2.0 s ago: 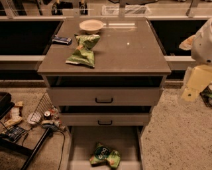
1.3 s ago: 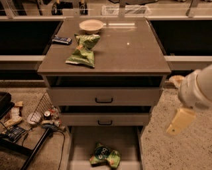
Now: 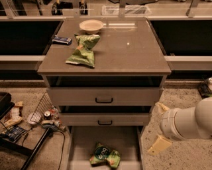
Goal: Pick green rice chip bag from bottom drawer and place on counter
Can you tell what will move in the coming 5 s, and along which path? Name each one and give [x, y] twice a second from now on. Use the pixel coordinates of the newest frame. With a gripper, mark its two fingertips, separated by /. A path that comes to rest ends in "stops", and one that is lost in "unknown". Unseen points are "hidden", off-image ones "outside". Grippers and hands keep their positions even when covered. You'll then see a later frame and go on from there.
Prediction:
robot gripper with tan fingers: [149, 152]/[157, 104] [133, 155]/[145, 109] [117, 155]/[128, 113] [107, 154]/[115, 117] [105, 157]/[113, 122] [103, 159]/[111, 126] [104, 160]/[111, 129] [105, 162]/[112, 133] [106, 163]/[113, 136] [105, 165]/[111, 142] [104, 168]/[110, 147]

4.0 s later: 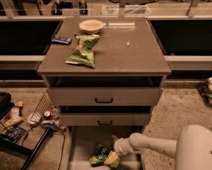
green rice chip bag: [105, 156] [104, 157] [103, 157] [97, 162] [91, 166] [89, 161] [99, 144] [110, 125] [112, 121] stops
robot gripper with tan fingers: [106, 163]/[113, 136] [105, 165]/[111, 142] [104, 168]/[110, 147] [99, 167]/[102, 153] [93, 166]/[95, 159] [92, 160]/[93, 154] [101, 142]/[102, 136] [111, 121]/[111, 117] [113, 115]/[114, 111] [111, 116]/[113, 111] [110, 115]/[111, 110]

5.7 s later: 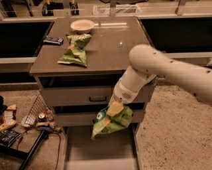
green rice chip bag: [112, 122] [127, 85] [143, 64] [151, 54] [143, 46] [136, 38] [132, 36] [129, 38] [127, 40] [125, 44] [125, 45]
robot gripper with tan fingers: [108, 114]/[108, 108] [122, 77]/[123, 71] [139, 56]/[141, 51] [148, 46]/[151, 40] [142, 39]/[146, 33] [137, 32]/[140, 26] [133, 31]/[136, 25] [131, 33]/[134, 27] [128, 35]/[132, 29] [124, 46]/[137, 20] [126, 44]/[142, 8]

